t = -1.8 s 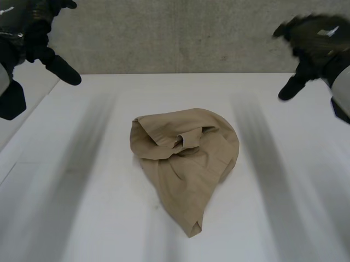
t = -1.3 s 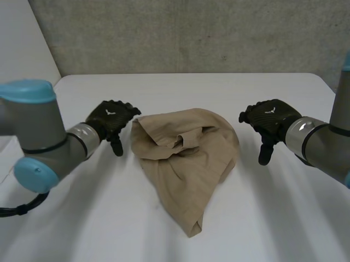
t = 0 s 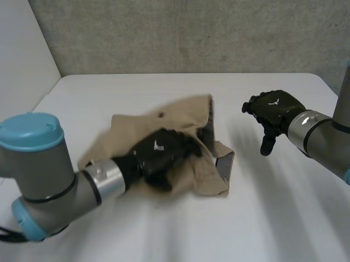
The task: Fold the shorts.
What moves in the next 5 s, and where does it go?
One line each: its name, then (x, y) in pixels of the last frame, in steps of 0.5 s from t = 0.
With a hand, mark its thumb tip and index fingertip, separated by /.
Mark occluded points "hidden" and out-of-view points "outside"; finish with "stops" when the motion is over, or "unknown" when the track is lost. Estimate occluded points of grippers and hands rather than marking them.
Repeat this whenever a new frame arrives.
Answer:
khaki shorts: (161, 150) (161, 165) (161, 165) (167, 175) (169, 177) (163, 145) (157, 113) (156, 102) (164, 128) (168, 144) (167, 142)
left black-gloved robot hand: (168, 188)/(200, 153) (137, 165)/(166, 100) (84, 210)/(106, 153) (98, 199)/(116, 152) (106, 189)/(122, 146) (86, 142)/(97, 101) (66, 95)/(71, 57) (66, 53)/(63, 19) (93, 68)/(92, 24) (118, 162)/(127, 114) (111, 194)/(119, 154)
right black-gloved robot hand: (265, 154)/(244, 110) (260, 150)/(237, 99) (225, 211)/(203, 172) (225, 218)/(209, 203) (230, 196)/(208, 153) (237, 138)/(221, 103) (243, 80)/(234, 54) (242, 35)/(240, 16) (235, 74)/(227, 43) (233, 159)/(212, 121) (234, 180)/(215, 153)

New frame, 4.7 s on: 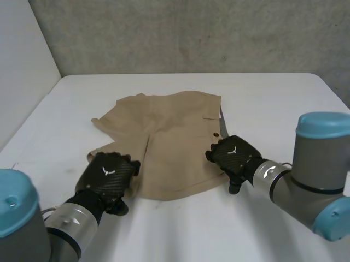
khaki shorts: (168, 144) (166, 141) (169, 142) (171, 145) (170, 145) (162, 147) (168, 159) (175, 173) (175, 177) (172, 161) (174, 156)
left black-gloved robot hand: (125, 211)/(137, 166) (102, 182)/(108, 146) (83, 167)/(89, 130) (128, 180)/(131, 141) (122, 179)/(123, 146) (100, 146)/(106, 120) (99, 149)/(112, 122) (114, 184)/(127, 149) (125, 199)/(136, 168) (111, 155)/(117, 134) (98, 135)/(106, 116)
right black-gloved robot hand: (233, 192)/(208, 157) (235, 173)/(219, 150) (246, 160)/(231, 137) (243, 165)/(229, 141) (244, 165)/(230, 140) (263, 122)/(249, 102) (257, 129)/(242, 110) (246, 161)/(230, 139) (248, 172)/(231, 147) (256, 151)/(238, 124) (263, 136)/(242, 110)

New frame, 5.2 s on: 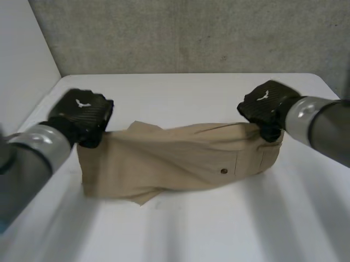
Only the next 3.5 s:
khaki shorts: (177, 159) (177, 144) (178, 130) (177, 141) (177, 141) (177, 141) (179, 161) (182, 181)
left black-gloved robot hand: (97, 142)/(107, 121) (104, 154)/(116, 129) (112, 166)/(125, 136) (94, 251)/(123, 207) (102, 200)/(120, 148) (112, 192)/(122, 166) (109, 219)/(127, 187) (106, 245)/(132, 207)
right black-gloved robot hand: (264, 136)/(242, 111) (256, 147)/(236, 122) (247, 158)/(229, 134) (284, 246)/(246, 219) (256, 182)/(234, 138) (247, 183)/(231, 154) (258, 203)/(238, 176) (270, 223)/(244, 199)

